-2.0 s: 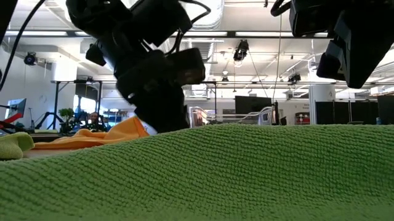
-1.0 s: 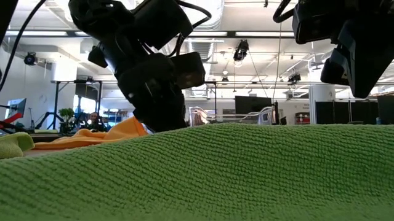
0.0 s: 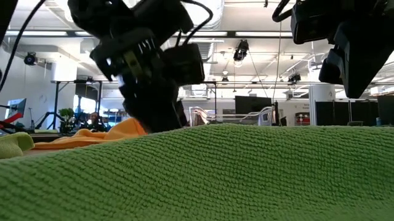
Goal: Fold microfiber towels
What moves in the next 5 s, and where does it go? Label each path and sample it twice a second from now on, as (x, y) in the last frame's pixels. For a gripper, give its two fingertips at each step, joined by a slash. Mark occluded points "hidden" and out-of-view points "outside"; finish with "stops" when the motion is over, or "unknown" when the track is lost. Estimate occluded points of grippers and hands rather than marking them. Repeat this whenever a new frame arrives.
green microfiber towel: (222, 172) (232, 168) (240, 164) (239, 164) (238, 164) (238, 164) (238, 164) (238, 164) (238, 164) (238, 163) (236, 160)
robot's left gripper: (184, 152)/(184, 152) (176, 163)/(176, 163) (175, 152)/(175, 152) (185, 100)/(186, 100) (182, 78)/(187, 74) (159, 112)/(164, 108) (156, 120)/(163, 113) (152, 143)/(160, 138) (157, 148)/(165, 142) (162, 151)/(170, 144) (170, 139)/(170, 138)
robot's right gripper: (353, 97)/(353, 97) (354, 97)/(354, 97) (345, 109)/(345, 109) (326, 93)/(326, 93) (323, 81)/(323, 81) (313, 103)/(313, 104) (305, 107)/(309, 111) (305, 107)/(309, 112) (305, 107)/(309, 112) (305, 108)/(308, 111) (312, 119)/(314, 123)

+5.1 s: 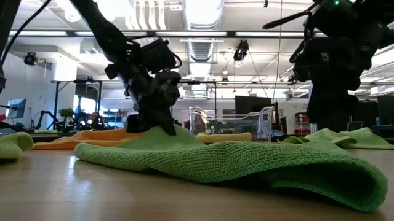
green microfiber towel: (235, 160) (221, 148) (216, 144) (213, 139) (198, 131) (192, 124) (193, 122) (193, 120) (192, 115) (195, 90) (208, 81)
robot's left gripper: (172, 134)/(172, 134) (179, 94)/(179, 94) (180, 87)/(180, 87) (179, 76)/(179, 76) (172, 60)/(172, 60) (170, 44)/(170, 44) (170, 38)/(170, 38) (170, 39)/(170, 39) (159, 43)/(159, 43) (141, 15)/(141, 15) outside
robot's right gripper: (307, 118)/(309, 122) (283, 107)/(287, 115) (272, 129)/(276, 136) (270, 138)/(273, 146) (266, 130)/(269, 139) (279, 138)/(280, 144) (287, 140)/(288, 145) (292, 144)/(293, 146) (288, 104)/(288, 104) (280, 37)/(280, 37) (287, 3)/(287, 3)

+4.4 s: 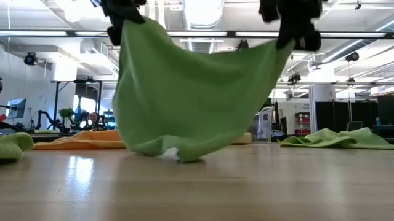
green microfiber towel: (192, 92) (206, 83) (219, 74) (233, 64) (234, 86) (240, 110) (241, 114) (237, 90) (236, 58) (228, 34) (222, 55)
robot's left gripper: (143, 23)/(143, 23) outside outside outside outside (152, 73)/(152, 73) (165, 53)/(165, 53) outside outside outside outside
robot's right gripper: (280, 48)/(280, 48) (284, 9)/(284, 9) outside outside outside (292, 35)/(292, 35) (300, 46)/(300, 46) outside outside outside outside

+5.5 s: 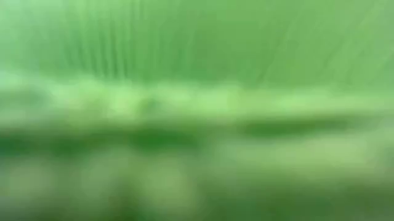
green microfiber towel: (209, 110) (240, 139) (251, 139) (248, 139) (259, 147) (262, 153) (262, 157) stops
robot's left gripper: outside (156, 81)/(156, 81) (169, 92)/(169, 92) (161, 105)/(161, 105) (157, 107)/(164, 104) (166, 98)/(170, 96) (176, 85)/(178, 83) (175, 72)/(178, 67) (171, 65)/(175, 59) stops
robot's right gripper: outside (339, 54)/(339, 54) (321, 88)/(321, 88) (313, 102)/(313, 102) (306, 105)/(306, 105) (313, 109)/(313, 109) (320, 111)/(321, 111) (352, 108)/(351, 108) outside outside outside

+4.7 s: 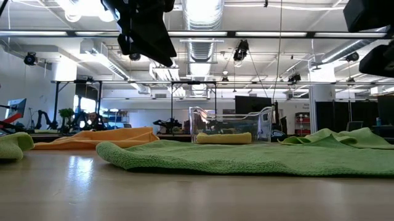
green microfiber towel: (262, 157) (262, 157) (262, 157) (262, 157) (262, 157) (262, 157) (262, 158) (262, 158) (262, 158) (265, 155) (272, 148)
robot's left gripper: (170, 63)/(173, 57) (170, 63)/(173, 56) (170, 63)/(173, 56) (164, 62)/(164, 54) (143, 93)/(138, 87) (138, 117)/(132, 114) (135, 119)/(129, 116) (131, 122)/(124, 119) (127, 125)/(120, 122) (127, 125)/(119, 122) (128, 121)/(119, 115)
robot's right gripper: outside outside (385, 8)/(359, 27) outside outside outside outside outside outside outside outside

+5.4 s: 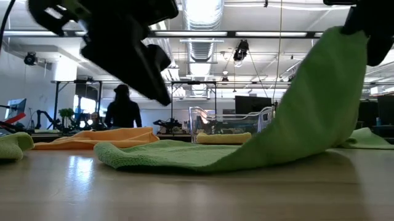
green microfiber towel: (276, 128) (271, 125) (266, 124) (258, 118) (252, 112) (245, 101) (244, 98) (272, 112) (280, 112) stops
robot's left gripper: (167, 100)/(159, 96) (213, 78)/(212, 74) (248, 49)/(253, 35) (264, 67)/(271, 54) (254, 90)/(262, 79) (210, 124)/(215, 118) (165, 115)/(168, 110) (138, 119)/(138, 114) (150, 115)/(146, 111) (153, 128)/(151, 127) (159, 129)/(157, 127)
robot's right gripper: (343, 36)/(343, 36) (315, 42)/(315, 43) (301, 46)/(301, 46) (293, 40)/(293, 40) (292, 26)/(292, 26) (305, 10)/(305, 10) (316, 9)/(316, 10) (333, 13)/(333, 13) stops

